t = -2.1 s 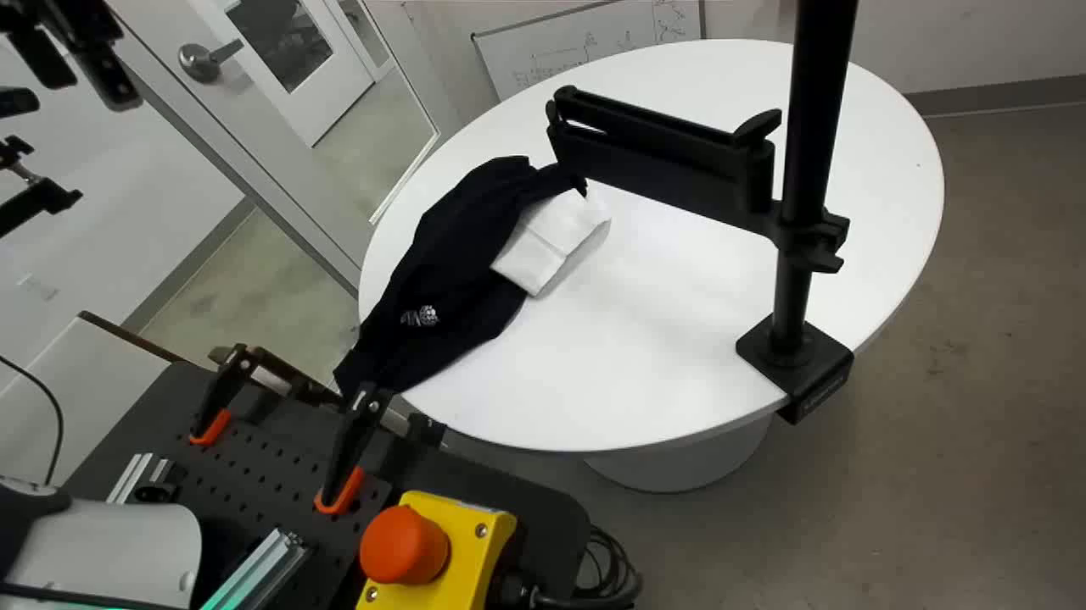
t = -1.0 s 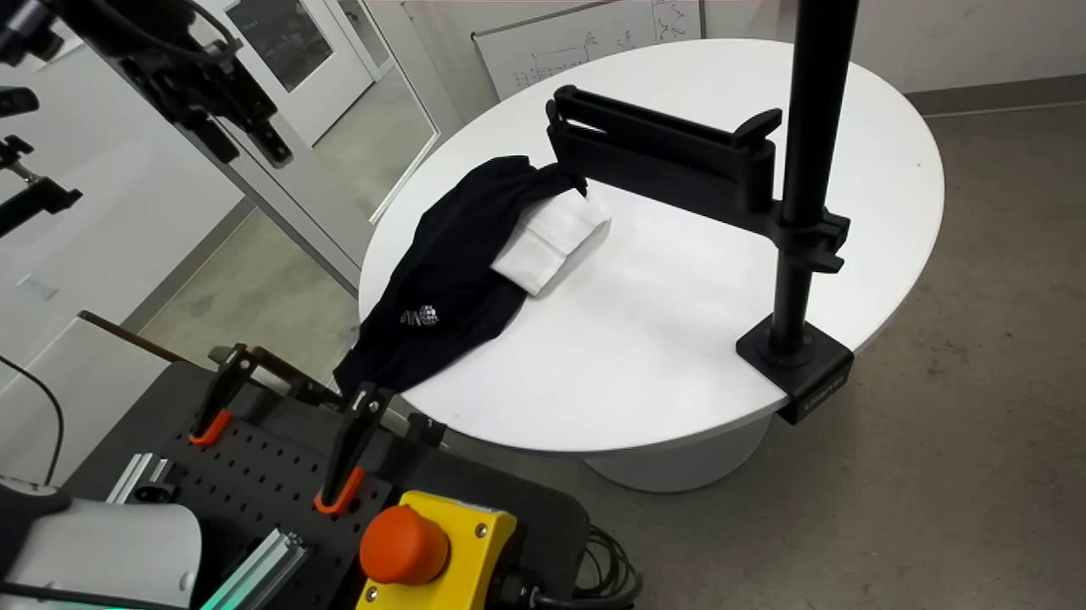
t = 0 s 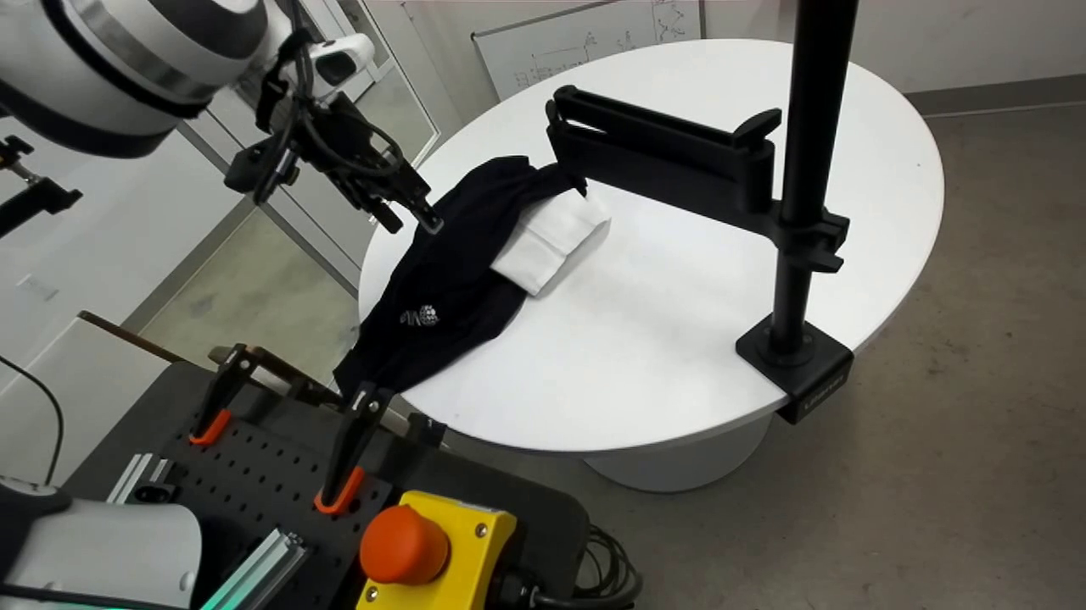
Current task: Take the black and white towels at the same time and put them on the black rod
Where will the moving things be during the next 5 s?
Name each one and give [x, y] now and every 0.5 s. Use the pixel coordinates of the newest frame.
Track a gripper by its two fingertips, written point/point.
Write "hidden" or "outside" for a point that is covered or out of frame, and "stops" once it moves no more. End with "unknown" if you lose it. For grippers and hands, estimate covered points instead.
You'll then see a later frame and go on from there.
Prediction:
black towel: [451, 271] [451, 272] [451, 272] [449, 272] [436, 267] [408, 240] [355, 212] [285, 196] [273, 168] [269, 127] [269, 110]
white towel with blue stripes: [550, 241] [550, 241] [548, 241] [543, 241] [529, 240] [497, 224] [448, 212] [388, 213] [375, 200] [365, 151] [364, 129]
gripper: [436, 228]/[399, 229] [447, 249]/[415, 246] [451, 263]/[439, 261] [441, 260]/[438, 259] [422, 239]/[419, 238] [374, 184]/[371, 183] [289, 137]/[285, 136] [224, 96]/[221, 95] [206, 66]/[202, 65] outside outside

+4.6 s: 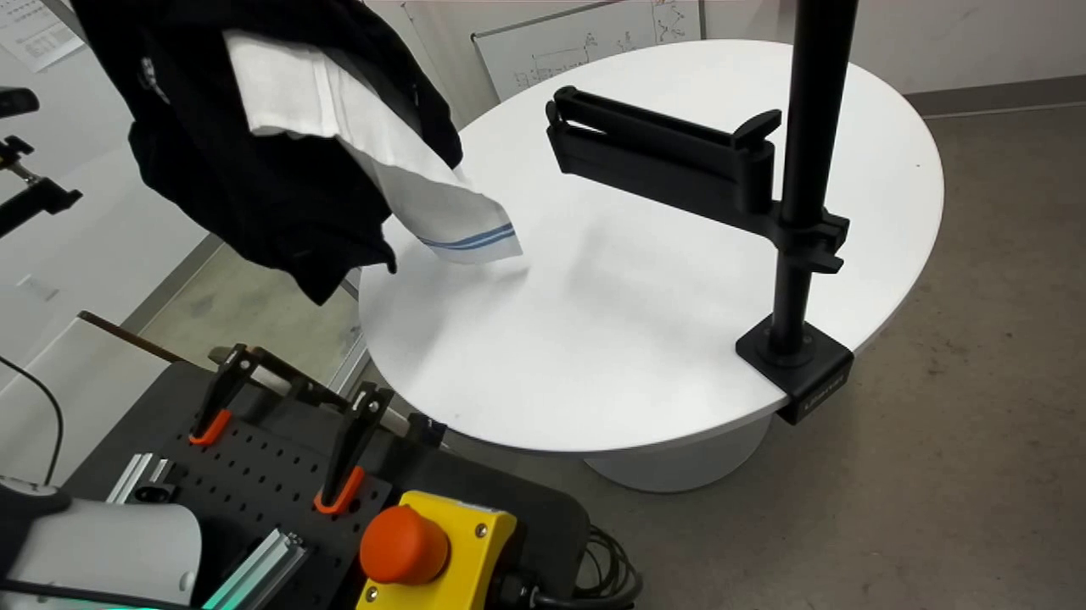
black towel: [268, 119] [270, 108] [271, 98] [272, 130] [300, 141] [352, 123] [446, 119] [499, 117] [552, 116] [599, 109] [637, 106]
white towel with blue stripes: [363, 141] [364, 126] [365, 112] [348, 166] [356, 173] [405, 144] [497, 139] [542, 145] [588, 152] [621, 159] [641, 159]

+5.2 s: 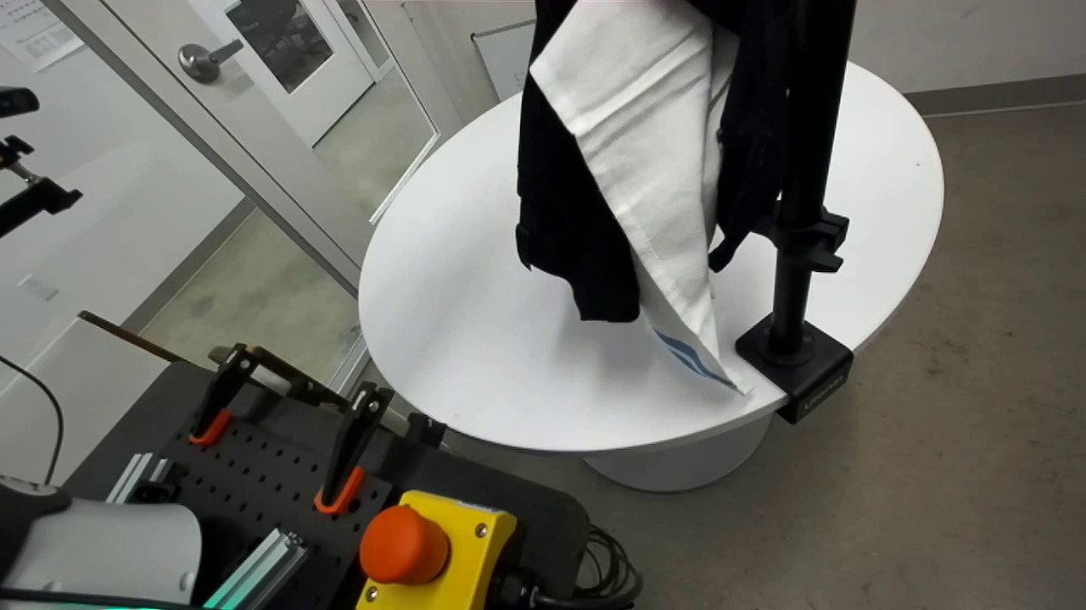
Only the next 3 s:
black towel: [652, 105] [658, 112] [657, 112] [653, 124] [646, 149] stops
white towel with blue stripes: [648, 158] [658, 170] [657, 171] [662, 177] stops

